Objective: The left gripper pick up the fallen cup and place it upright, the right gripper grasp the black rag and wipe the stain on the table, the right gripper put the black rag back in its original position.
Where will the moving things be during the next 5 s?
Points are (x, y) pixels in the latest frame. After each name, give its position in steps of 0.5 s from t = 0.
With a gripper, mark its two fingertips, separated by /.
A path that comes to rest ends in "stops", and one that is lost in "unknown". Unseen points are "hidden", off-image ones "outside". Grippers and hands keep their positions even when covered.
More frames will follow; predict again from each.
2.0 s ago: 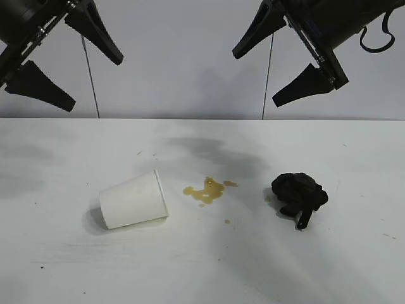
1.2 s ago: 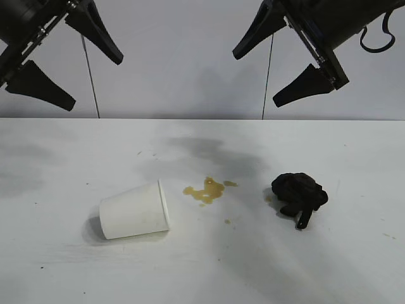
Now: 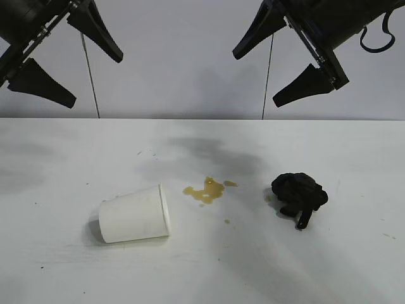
robot's left gripper: (87, 99)/(118, 70) (85, 101)/(116, 72) (77, 107)/(109, 82) (97, 109)/(110, 106) (111, 111)/(110, 134) (103, 174)/(96, 204) (113, 173)/(114, 202) (110, 218)/(114, 247) (131, 203)/(137, 229) (148, 227)/(152, 256) (138, 223)/(138, 253)
robot's right gripper: (244, 69)/(269, 98) (244, 69)/(269, 98) (244, 69)/(269, 98) (244, 69)/(269, 98) (244, 69)/(269, 98) (244, 69)/(269, 98) (244, 69)/(269, 98) (245, 70)/(270, 99) (245, 70)/(270, 99) (247, 73)/(272, 100) (249, 77)/(275, 103)

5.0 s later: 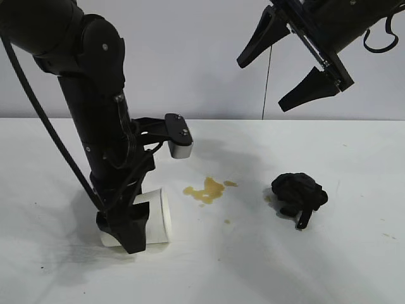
white paper cup: (136, 219) (138, 214) (141, 205) (140, 147) (158, 82) (162, 116) (156, 135) (140, 156) (129, 149) (139, 163) (149, 179)
robot's left gripper: (138, 223)/(138, 253) (143, 223)/(143, 246) (145, 220)/(146, 241) (138, 149)/(147, 163) (171, 81)/(180, 83) (170, 116)/(178, 124) (162, 119)/(170, 133) (147, 153)/(150, 165) (139, 145)/(140, 160) (150, 163)/(151, 180) (159, 176)/(160, 192)

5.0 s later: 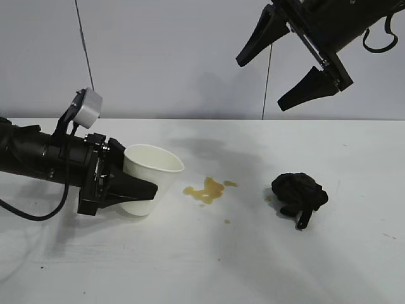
white paper cup: (149, 179) (150, 175) (140, 177) (132, 181) stops
robot's left gripper: (159, 178)/(160, 194) (160, 173)/(161, 188) (137, 156)/(140, 173) (129, 116)/(134, 128) (104, 92)/(115, 92) (97, 72)/(115, 47) (105, 65)/(121, 26) (87, 93)/(110, 59) stops
robot's right gripper: (248, 76)/(274, 103) (248, 76)/(274, 103) (248, 76)/(274, 103) (248, 76)/(274, 103) (248, 76)/(274, 102) (248, 76)/(274, 102) (245, 70)/(269, 97) (254, 84)/(280, 107) (264, 103)/(294, 122) (241, 105)/(271, 123) (254, 117)/(285, 131)

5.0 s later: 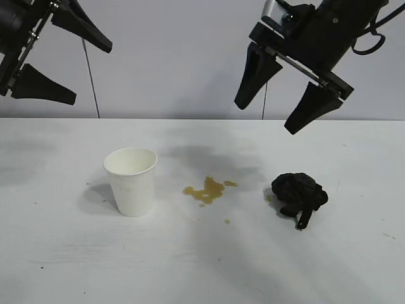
black rag: (299, 196) (299, 196) (299, 196) (300, 196) (300, 196) (302, 198) (290, 193) (244, 164) (203, 165) (185, 185) (202, 189)
robot's right gripper: (250, 114)/(281, 129) (273, 157)/(305, 159) (282, 183)/(310, 181) (292, 190)/(318, 187) (293, 191)/(314, 189) (296, 194)/(312, 192) (300, 198)/(306, 198) (241, 141)/(247, 142) (203, 165)/(208, 165) (182, 188)/(188, 188) (201, 189)/(207, 188)

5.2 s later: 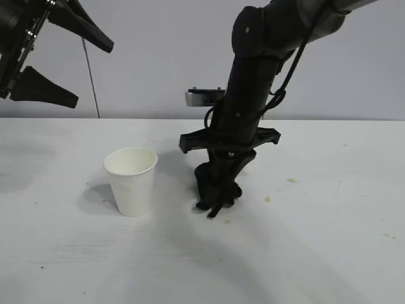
black rag: (218, 187) (229, 170) (198, 178) (183, 189) (198, 184) (216, 178) (208, 180) (207, 194) (219, 209) (223, 210) (226, 214)
robot's right gripper: (216, 185)/(222, 184) (229, 165)/(234, 165) (184, 170)/(190, 169) (181, 185)/(187, 184) (209, 180)/(215, 180) (220, 175)/(225, 175) (201, 174)/(206, 173) (204, 188)/(210, 186) (217, 201)/(223, 199) (217, 202)/(223, 200) (226, 212)/(231, 210)

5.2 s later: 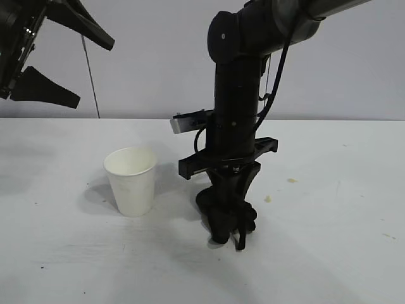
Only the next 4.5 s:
black rag: (227, 215) (246, 201) (270, 187) (294, 186) stops
robot's left gripper: (90, 96)/(112, 58) (90, 96)/(112, 58) (90, 96)/(112, 58) (90, 96)/(112, 58) (90, 96)/(112, 58) (90, 96)/(112, 58) (90, 96)/(111, 58) (80, 106)/(104, 73) (71, 78)/(93, 43) (72, 80)/(95, 45)
robot's right gripper: (226, 212)/(231, 209) (255, 195)/(261, 194) (271, 189)/(277, 188) (299, 188)/(305, 186) (288, 181)/(314, 176) (251, 135)/(283, 138) (217, 60)/(242, 87) (177, 45)/(201, 78) (176, 44)/(201, 78) (195, 67)/(221, 94)

